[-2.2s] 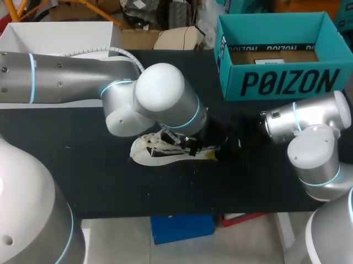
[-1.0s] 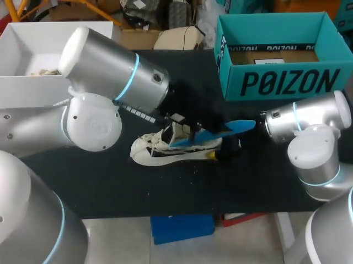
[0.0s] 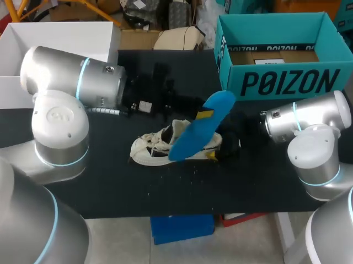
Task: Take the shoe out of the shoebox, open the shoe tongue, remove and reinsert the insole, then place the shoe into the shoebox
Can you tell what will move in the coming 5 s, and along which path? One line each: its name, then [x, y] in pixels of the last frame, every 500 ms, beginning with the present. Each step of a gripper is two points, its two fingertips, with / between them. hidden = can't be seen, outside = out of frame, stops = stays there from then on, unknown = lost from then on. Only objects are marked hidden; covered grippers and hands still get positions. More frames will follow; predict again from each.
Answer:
blue and white insole: [202, 127] [206, 117] [211, 107] [215, 97] [220, 91] stops
robot's left gripper: [213, 110]/[213, 111] [198, 96]/[197, 97] [198, 82]/[198, 83] [211, 70]/[211, 71] [217, 65]/[216, 66] stops
robot's right gripper: [205, 154]/[207, 137] [205, 154]/[207, 137] [205, 154]/[207, 137] [205, 154]/[207, 137] [205, 154]/[207, 137] [213, 155]/[212, 133] [216, 150]/[210, 128] [214, 151]/[210, 128] [211, 149]/[207, 126] [206, 148]/[202, 125] [210, 149]/[206, 127]

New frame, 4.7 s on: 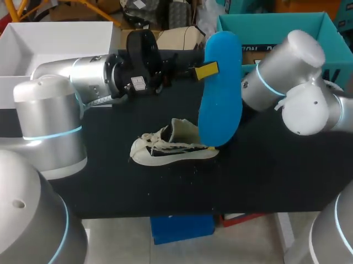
robot's right gripper: [209, 149]/[204, 126] [211, 151]/[208, 129] [213, 151]/[210, 129] [213, 153]/[211, 130] [214, 155]/[210, 133] [218, 146]/[214, 125] [215, 134]/[211, 113] [201, 133]/[196, 111] [188, 136]/[183, 114] [181, 139]/[177, 121] [178, 135]/[177, 132]

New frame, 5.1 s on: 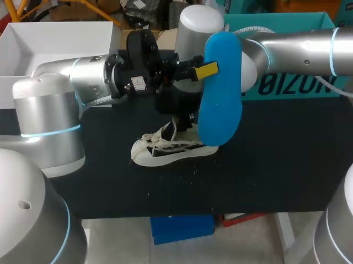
black and white canvas shoe: [176, 143] [183, 123] [190, 102] [189, 99] [185, 104] [180, 112] [179, 119] [181, 123] stops
robot's right gripper: [177, 134]/[177, 133] [179, 132]/[179, 131] [197, 93]/[198, 92] [198, 88]/[199, 88] [195, 95]/[197, 94] [187, 107]/[189, 107] [186, 114]/[187, 113] [185, 117]/[194, 116] [173, 99]/[201, 102] [184, 89]/[210, 94] [190, 80]/[209, 94]

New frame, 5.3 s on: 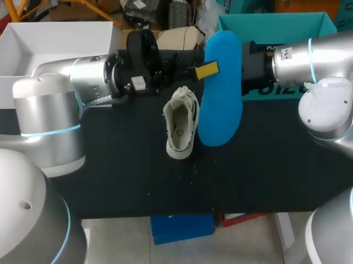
blue and white insole: [221, 90] [220, 99] [217, 105] [213, 115] [210, 131] [205, 146] [191, 145] [176, 137] [170, 119] [171, 108] [172, 106]
robot's left gripper: [217, 64]/[217, 65] [219, 70]/[219, 71] [219, 93]/[219, 95] [222, 104]/[221, 106] [214, 145]/[214, 146] [210, 155]/[210, 157] [197, 168]/[197, 169] [179, 158]/[179, 159] [172, 140]/[172, 140] [174, 126]/[173, 127] [174, 125]/[173, 126]
robot's right gripper: [194, 75]/[207, 90] [199, 77]/[203, 92] [200, 78]/[203, 93] [200, 78]/[203, 93] [200, 77]/[203, 93] [200, 77]/[203, 93] [200, 77]/[203, 93] [200, 77]/[203, 93] [200, 77]/[203, 93] [200, 77]/[203, 93] [195, 79]/[198, 94]

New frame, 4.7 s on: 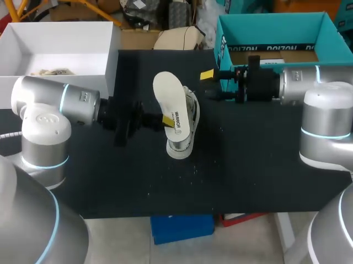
robot's left gripper: [174, 125]/[173, 126] [174, 125]/[173, 126] [174, 125]/[173, 126] [174, 125]/[173, 126] [174, 125]/[173, 126] [174, 125]/[173, 126] [171, 121]/[169, 126] [167, 107]/[150, 126] [179, 103]/[154, 120] [185, 109]/[154, 119] [190, 104]/[159, 111]
robot's right gripper: [200, 78]/[203, 93] [191, 79]/[196, 95] [185, 88]/[191, 107] [172, 93]/[178, 107] [167, 99]/[171, 108] [166, 103]/[168, 108] stops

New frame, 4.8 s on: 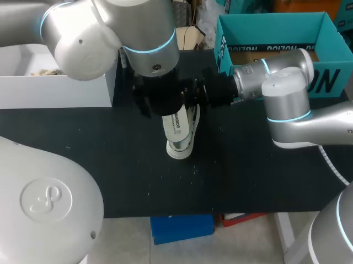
robot's left gripper: [186, 108]/[155, 115] [192, 99]/[161, 105] [182, 80]/[152, 85] [175, 70]/[147, 75] [175, 64]/[147, 70] [176, 65]/[149, 71] [182, 86]/[153, 92] [190, 109]/[159, 117] [194, 111]/[163, 119] [186, 112]/[155, 118] [183, 113]/[154, 121]

